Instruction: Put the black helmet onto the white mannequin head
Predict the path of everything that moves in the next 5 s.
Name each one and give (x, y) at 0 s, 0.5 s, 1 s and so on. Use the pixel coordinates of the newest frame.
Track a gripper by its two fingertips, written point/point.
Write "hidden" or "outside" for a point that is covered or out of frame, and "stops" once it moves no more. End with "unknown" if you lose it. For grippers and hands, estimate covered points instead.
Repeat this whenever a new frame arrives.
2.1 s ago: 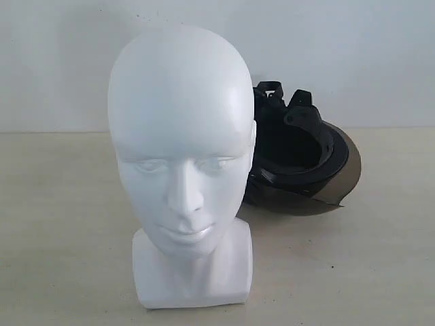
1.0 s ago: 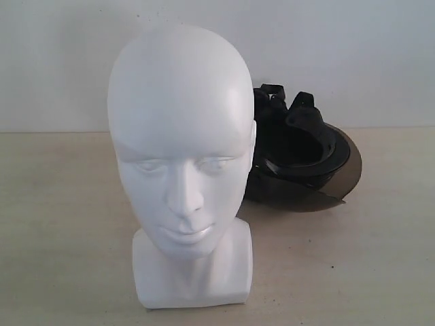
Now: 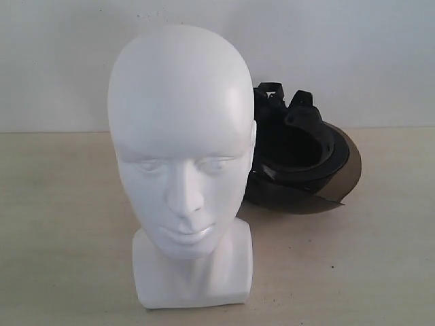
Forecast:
black helmet with tinted visor: (294, 154) (294, 155) (294, 154) (294, 153) (294, 153) (294, 153) (294, 154) (294, 155) (292, 149) (290, 143) (289, 143)
right gripper: outside outside outside outside (353, 92)/(368, 68) (300, 101)/(306, 108) (286, 137)/(299, 149) (284, 165)/(295, 173) (282, 176)/(282, 168) (287, 179)/(279, 158) (290, 172)/(283, 153)

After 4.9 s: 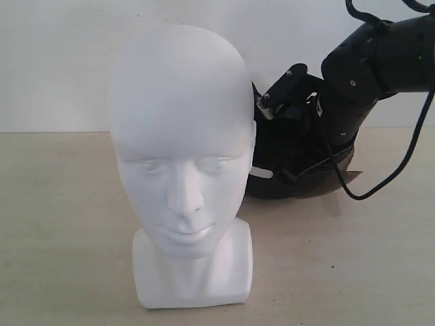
black helmet with tinted visor: (288, 143) (291, 144) (291, 144) (291, 144) (293, 143) (309, 142) (355, 162) (396, 211) (407, 231) (406, 234) (410, 233)
right gripper: (288, 177)/(280, 156) (290, 166)/(285, 148) (285, 176)/(281, 154) (287, 186)/(280, 162) (278, 191)/(273, 165) (270, 203)/(275, 174) (268, 186)/(294, 175) (281, 223)/(320, 226) (281, 254)/(320, 252) (273, 261)/(307, 266) (278, 259)/(313, 265)

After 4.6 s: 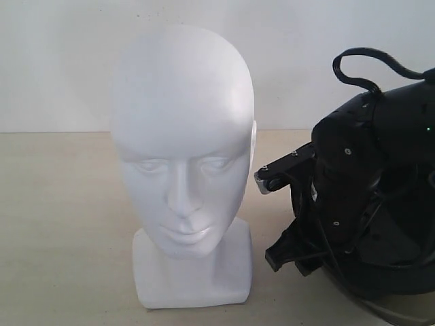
black helmet with tinted visor: (405, 235) (411, 232) (416, 230) (418, 225) (423, 195) (424, 128) (434, 70) (434, 8) (434, 0) (434, 0) (434, 16)
right gripper: (272, 262)/(304, 269) (279, 258)/(315, 264) (285, 254)/(324, 257) (287, 246)/(331, 245) (291, 213)/(334, 211) (303, 142)/(344, 138) (317, 81)/(360, 78) outside outside outside outside

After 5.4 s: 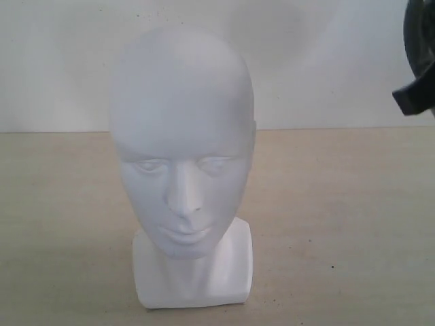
black helmet with tinted visor: (434, 48) (425, 53) (401, 0) (404, 0) hidden hidden hidden hidden (367, 0) hidden (353, 0)
right gripper: (401, 103)/(434, 102) (316, 33)/(360, 37) outside outside outside outside outside outside outside outside outside

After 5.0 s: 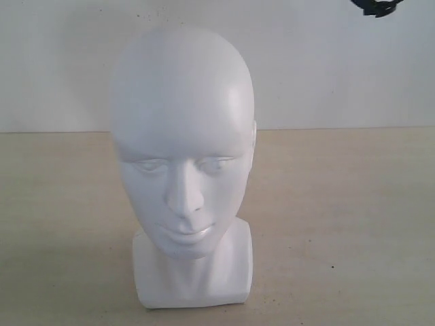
black helmet with tinted visor: (353, 0) (256, 0) (164, 0) (117, 0) (98, 0) (78, 0) (75, 0) (92, 0) (102, 14) stops

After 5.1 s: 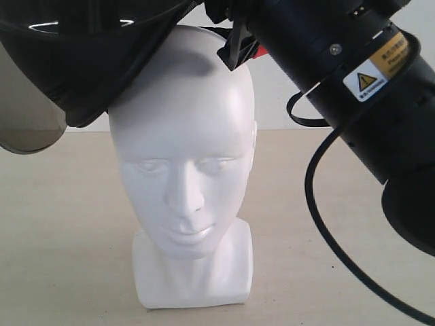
black helmet with tinted visor: (102, 15) (114, 37) (121, 53) (124, 59) (127, 64) (132, 71) (138, 75) (145, 80) (154, 85) stops
right gripper: outside (214, 0)/(228, 0) (218, 0)/(231, 0) (221, 0)/(235, 0) (225, 0)/(239, 0) (233, 0)/(247, 0) (239, 2)/(253, 0) (253, 11)/(269, 3) (285, 21)/(302, 10) (336, 5)/(353, 2) (352, 0)/(369, 0)
left gripper: outside outside outside outside outside outside outside outside (99, 4)/(92, 0) (104, 5)/(97, 0) (118, 5)/(110, 0)

